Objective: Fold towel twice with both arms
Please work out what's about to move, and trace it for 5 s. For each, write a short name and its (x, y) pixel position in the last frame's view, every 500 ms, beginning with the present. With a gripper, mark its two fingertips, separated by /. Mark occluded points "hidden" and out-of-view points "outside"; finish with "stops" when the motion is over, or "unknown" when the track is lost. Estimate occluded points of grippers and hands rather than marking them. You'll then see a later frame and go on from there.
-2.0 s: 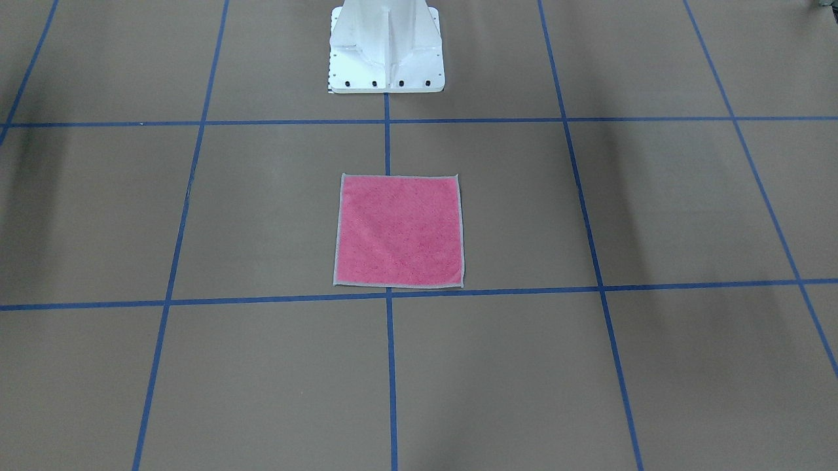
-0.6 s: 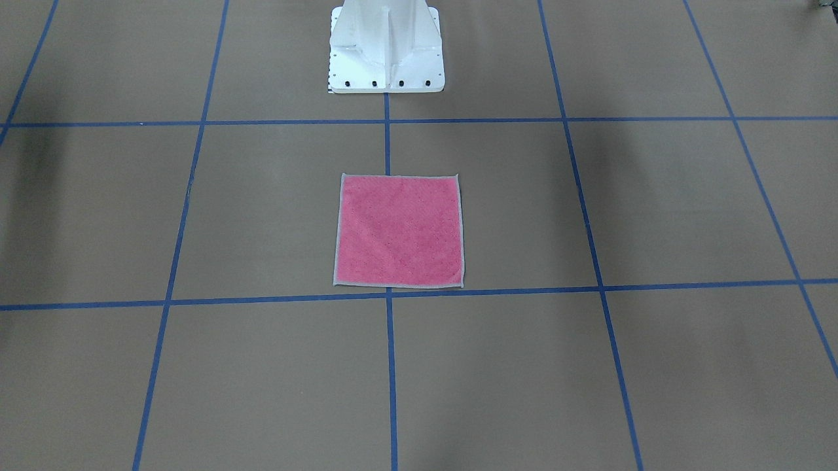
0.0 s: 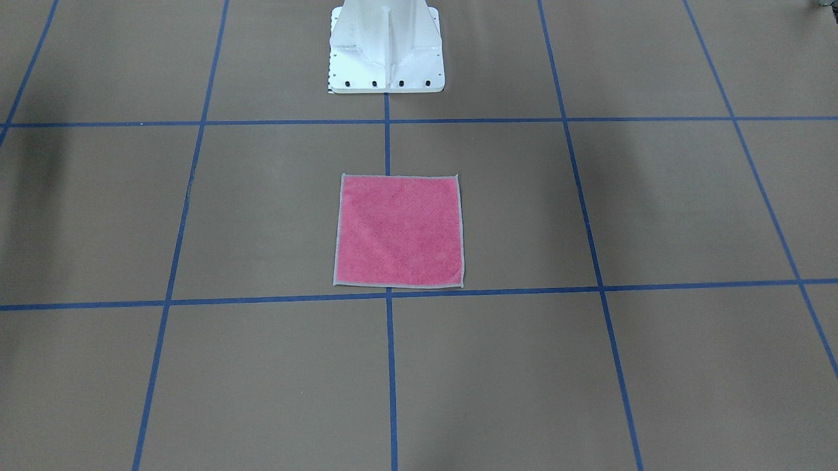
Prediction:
robot's left gripper: outside outside/(807, 203) (754, 212)/(700, 200) (622, 186)/(580, 183) (529, 170)/(491, 169) (480, 171)/(445, 173) (467, 182)/(440, 185) (463, 184)/(446, 187) (456, 182)/(447, 184) stops
robot's right gripper: outside outside (25, 201)/outside (120, 196)/(77, 197) (193, 180)/(154, 177) (232, 172)/(200, 168) (241, 169)/(211, 164) (242, 169)/(212, 164) (242, 169)/(212, 164) (242, 168)/(212, 164) (250, 166)/(219, 162)

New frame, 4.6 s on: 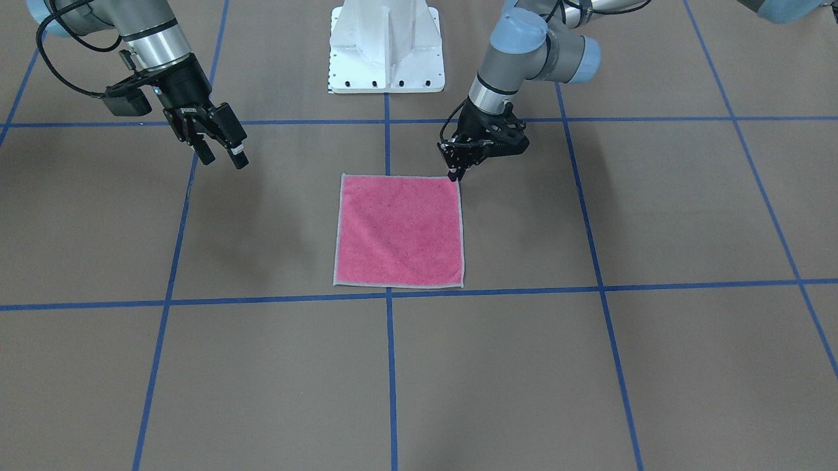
robot's right gripper: (243, 168)/(213, 163) (256, 164)/(225, 161) (301, 165)/(271, 159) (345, 167)/(315, 159) (351, 178)/(327, 168) (351, 186)/(329, 176) (354, 189)/(334, 180) (357, 185)/(337, 177) (354, 184)/(342, 179) (354, 183)/(341, 179) (354, 184)/(331, 176)

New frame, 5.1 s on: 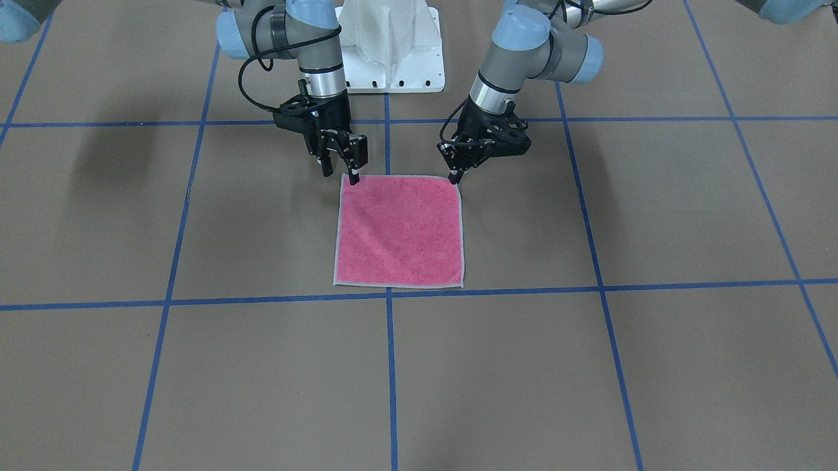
pink and gray towel: (399, 232) (399, 232) (399, 232) (399, 232) (399, 232) (399, 232) (399, 232) (399, 232) (397, 227) (392, 216) (388, 207)
robot's left gripper: (451, 185)/(451, 185) (452, 186)/(452, 186) (452, 187)/(452, 187) (453, 187)/(452, 187) (453, 187)/(452, 187) (453, 187)/(452, 187) (452, 186)/(452, 186) (452, 186)/(452, 186) (452, 186)/(451, 186) (448, 180)/(448, 180) (446, 156)/(445, 156)
robot's right gripper: (354, 184)/(330, 176) (353, 185)/(333, 178) (353, 185)/(338, 180) (352, 185)/(341, 181) (353, 185)/(341, 181) (352, 184)/(343, 181) (352, 183)/(344, 180) (353, 181)/(345, 178) (350, 179)/(349, 179) (343, 165)/(342, 165) (332, 148)/(331, 148)

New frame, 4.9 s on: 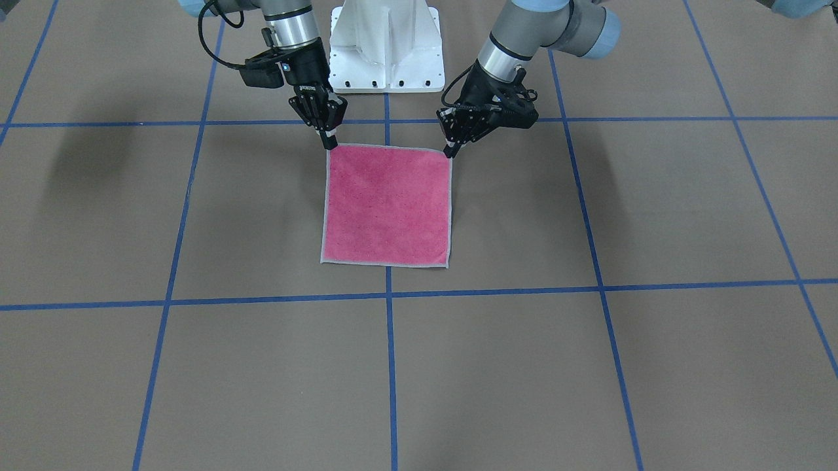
pink and gray towel: (388, 207) (388, 207) (388, 209) (387, 216) (387, 221) (386, 227) stops
robot's left gripper: (446, 159)/(446, 159) (445, 156)/(445, 156) (443, 172)/(442, 172) (437, 192)/(437, 192) (444, 205)/(444, 206) (443, 211)/(442, 211) (441, 220)/(440, 220) (445, 226)/(445, 226) (442, 234)/(442, 234) (443, 237)/(442, 237) (452, 237)/(436, 240)
robot's right gripper: (332, 150)/(332, 150) (333, 149)/(332, 149) (332, 171)/(332, 171) (329, 185)/(328, 185) (325, 195)/(324, 195) (325, 202)/(325, 202) (328, 213)/(328, 213) (328, 223)/(327, 223) (324, 227)/(324, 227) (324, 228)/(323, 228) (329, 234)/(313, 227)

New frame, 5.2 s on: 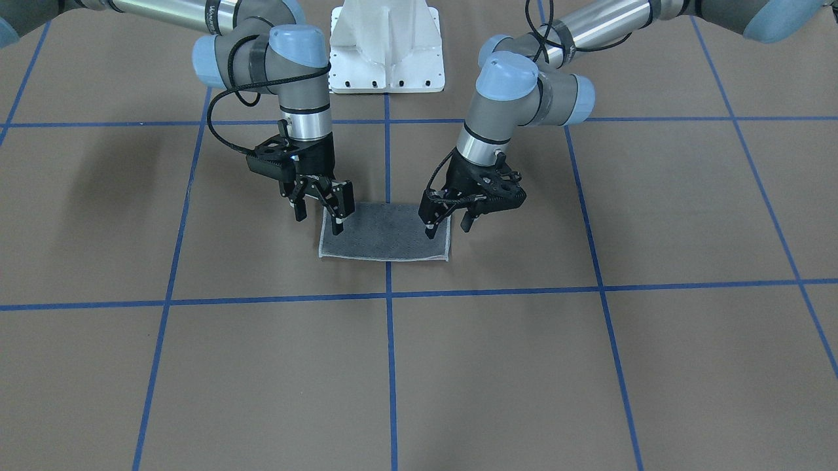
robot's left gripper: (461, 234)/(431, 240) (464, 226)/(423, 229) (451, 223)/(410, 222) (456, 226)/(416, 222) (477, 228)/(437, 222) (472, 223)/(436, 219) (460, 215)/(434, 218) (457, 213)/(436, 220) stops
robot's right gripper: (335, 234)/(303, 221) (329, 235)/(287, 225) (341, 230)/(294, 233) (333, 232)/(282, 242) (254, 251)/(197, 262) (190, 259)/(128, 274) (183, 258)/(120, 273) stops

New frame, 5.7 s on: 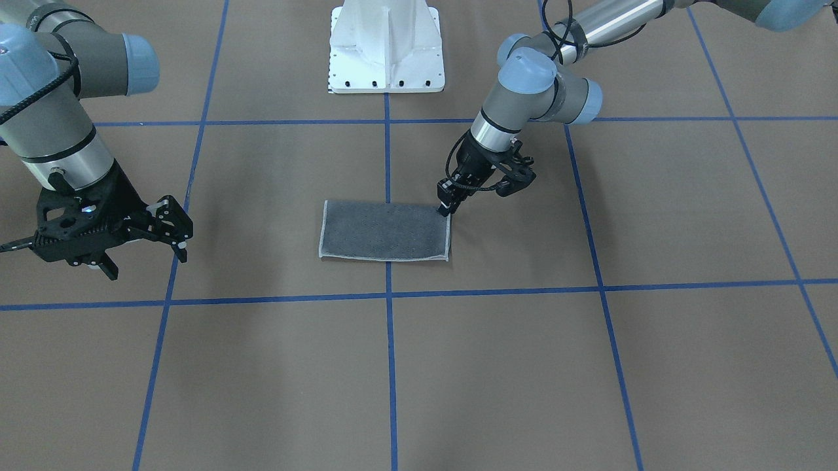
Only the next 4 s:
pink and gray towel: (386, 230) (386, 230) (385, 230) (392, 230) (437, 219) (441, 217) (441, 216) (432, 215) (422, 215)
robot's left gripper: (447, 215)/(441, 218) (446, 215)/(441, 217) (441, 215)/(441, 215) (448, 216)/(448, 217) (492, 202)/(492, 202) (496, 197)/(495, 197) (468, 198)/(467, 198) (435, 193)/(434, 193) (406, 195)/(405, 195)

